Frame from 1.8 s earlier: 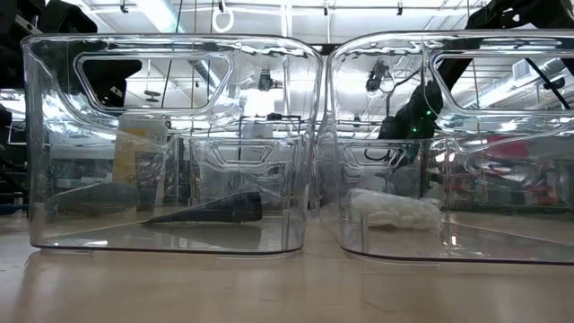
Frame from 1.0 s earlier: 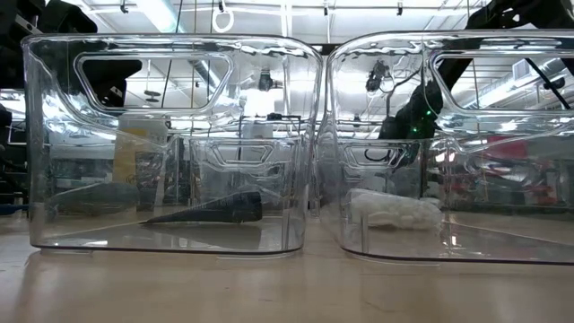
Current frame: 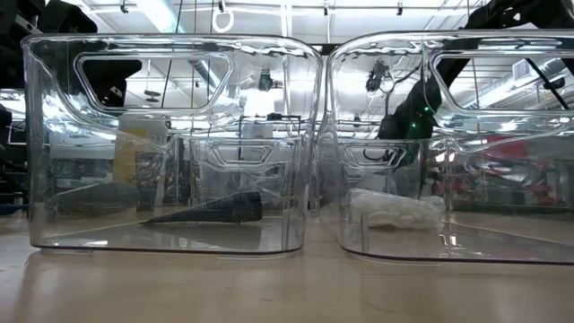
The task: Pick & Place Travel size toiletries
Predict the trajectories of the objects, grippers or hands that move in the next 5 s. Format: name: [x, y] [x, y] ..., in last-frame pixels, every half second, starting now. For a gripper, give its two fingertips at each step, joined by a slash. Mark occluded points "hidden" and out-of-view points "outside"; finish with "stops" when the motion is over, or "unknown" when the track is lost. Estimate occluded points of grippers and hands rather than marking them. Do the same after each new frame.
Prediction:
clear plastic bag of cotton swabs: [413, 196] [409, 188] [402, 176] [395, 163] [387, 150] [372, 126] [359, 112] [347, 97] [335, 77] [328, 59] [343, 45]
robot's right gripper: [405, 204]/[405, 204] [398, 186]/[398, 186] [391, 167]/[391, 167] [379, 141]/[379, 141] [376, 121]/[376, 121] [358, 97]/[358, 98] [346, 89]/[346, 89] [325, 69]/[325, 69] [314, 36]/[314, 36] outside outside

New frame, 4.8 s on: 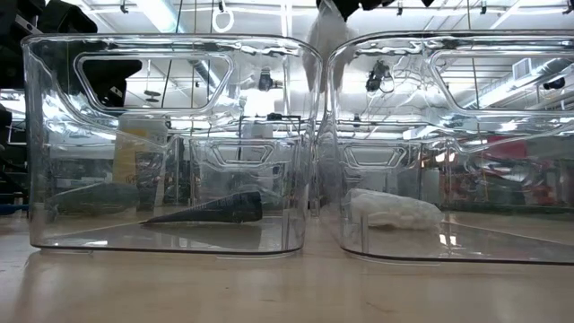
clear plastic bag of cotton swabs: [328, 49] [365, 39] [402, 29] [417, 66] [490, 197] [488, 206] stops
robot's right gripper: outside outside outside outside outside [377, 31]/[375, 32] [407, 75]/[407, 75] [432, 83]/[431, 83] [445, 92]/[444, 93] [450, 82]/[449, 82] [450, 82]/[449, 82]

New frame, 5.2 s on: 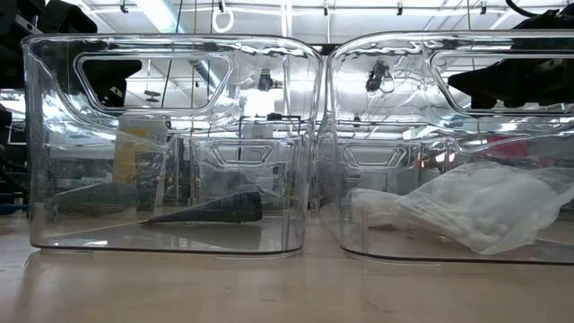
robot's left gripper: [141, 65]/[140, 64] [141, 65]/[140, 64] [141, 66]/[140, 64] [148, 55]/[147, 53] [144, 10]/[143, 8] outside outside [187, 7]/[186, 5] [191, 35]/[191, 34] [185, 38]/[186, 37] [187, 55]/[188, 54]

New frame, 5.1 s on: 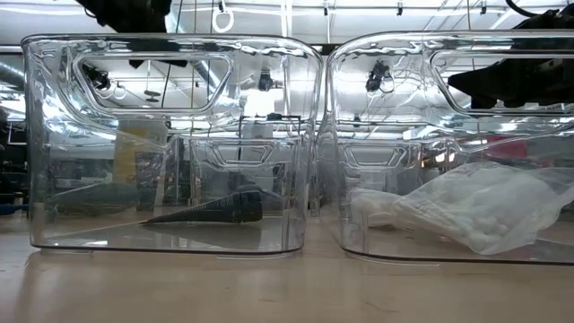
robot's left gripper: [187, 63]/[187, 62] [171, 89]/[171, 88] [166, 104]/[166, 104] [160, 130]/[160, 130] [147, 135]/[146, 135] [133, 145]/[131, 144] [130, 157]/[126, 155] [137, 158]/[134, 157] [138, 158]/[136, 157] [139, 160]/[138, 160] [141, 160]/[140, 159]

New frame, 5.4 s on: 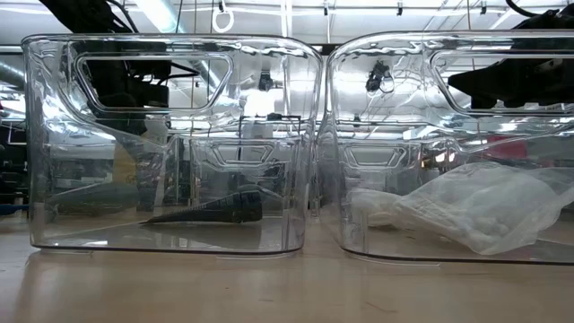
black toiletry tube: [149, 179] [149, 179] [149, 177] [151, 168] [158, 156] [170, 127] [178, 107] [183, 99] [181, 84] [197, 61] [199, 73]
robot's left gripper: [141, 159]/[140, 159] [141, 159]/[141, 159] [141, 159]/[141, 159] [143, 145]/[142, 145] [146, 141]/[146, 141] [162, 105]/[161, 105] [168, 88]/[168, 87] [172, 76]/[172, 76] [171, 63]/[171, 62] [184, 39]/[184, 39] [191, 40]/[190, 39]

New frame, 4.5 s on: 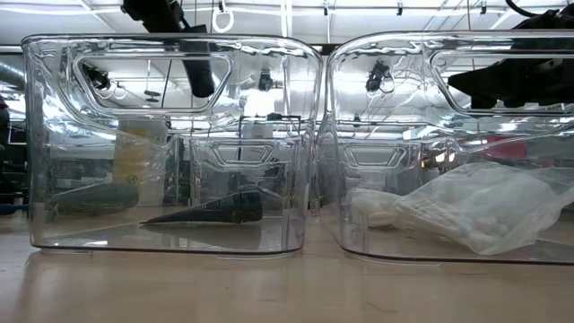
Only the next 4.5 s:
black toiletry tube: [197, 61] [199, 73] [201, 84] [199, 99] [195, 115] [191, 132] [191, 146] [182, 160] [167, 165] [159, 163]
robot's left gripper: [184, 39]/[184, 39] [191, 40]/[190, 39] [188, 58]/[188, 57] [195, 77]/[195, 76] [193, 84]/[193, 83] [192, 91]/[191, 91] [197, 107]/[195, 105] [201, 116]/[195, 107] [205, 122]/[192, 104] [205, 86]/[192, 65]

